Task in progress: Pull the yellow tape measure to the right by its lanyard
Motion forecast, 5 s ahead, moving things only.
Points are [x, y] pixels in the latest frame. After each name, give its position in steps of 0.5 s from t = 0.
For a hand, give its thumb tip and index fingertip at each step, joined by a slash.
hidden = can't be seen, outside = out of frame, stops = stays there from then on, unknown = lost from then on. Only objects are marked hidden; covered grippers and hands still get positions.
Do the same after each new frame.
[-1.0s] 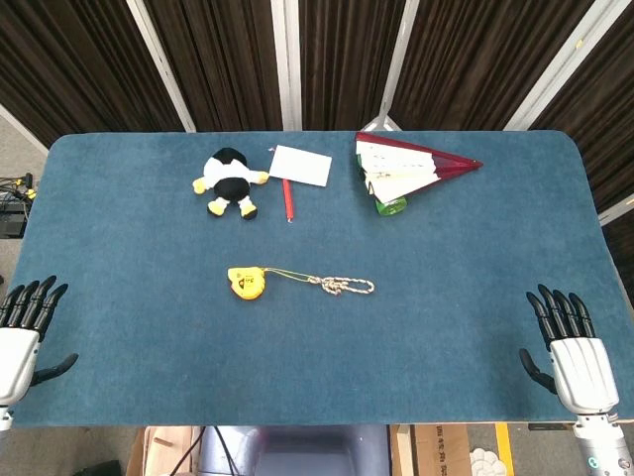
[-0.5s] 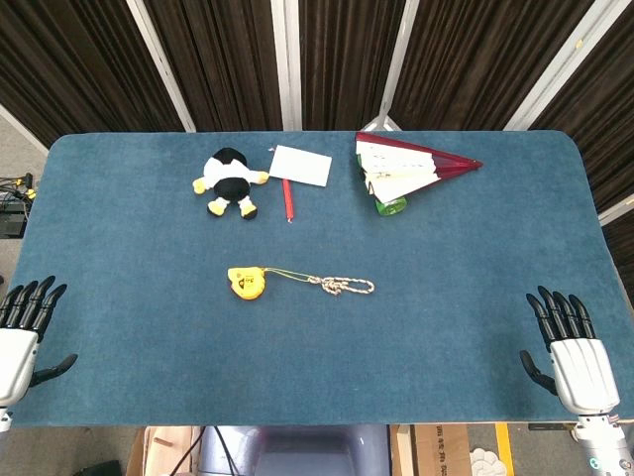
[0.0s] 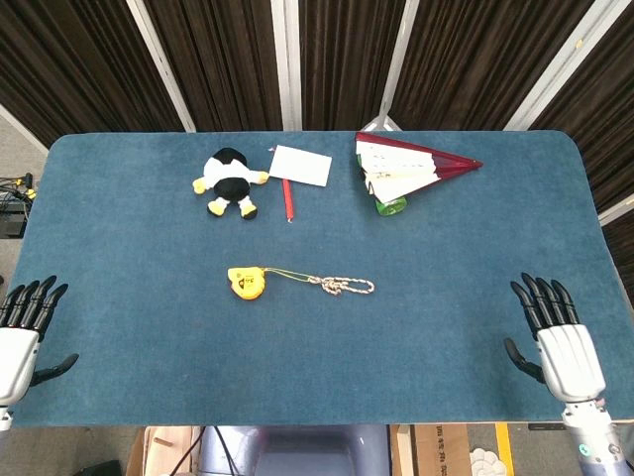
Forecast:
yellow tape measure with lanyard: [248, 282] [248, 282] [248, 282] [248, 282] [248, 282] [248, 282] [248, 282] [248, 282] [248, 282] [249, 282] [272, 287]
right robot hand: [505, 339]/[511, 282] [427, 309]/[416, 281] [385, 293]/[377, 274] [369, 282]/[365, 267] [369, 287]/[365, 274] [364, 284]/[362, 275] [364, 284]/[362, 274] [365, 283]/[363, 273] [362, 282]/[361, 274] [371, 277]/[369, 269] [400, 270]/[398, 261]

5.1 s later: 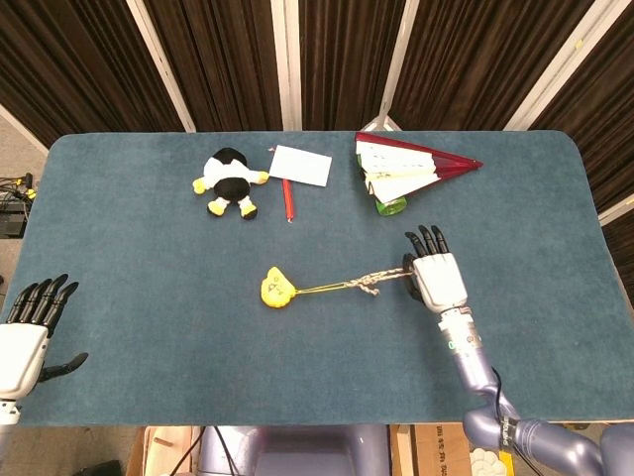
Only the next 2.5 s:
yellow tape measure with lanyard: [277, 289] [319, 294] [376, 296] [423, 294] [456, 284] [463, 283]
right robot hand: [406, 269]/[405, 260] [447, 259]/[448, 250] [500, 243]/[504, 233] [542, 226]/[549, 215] [573, 213]/[582, 202] [558, 233]/[571, 192]

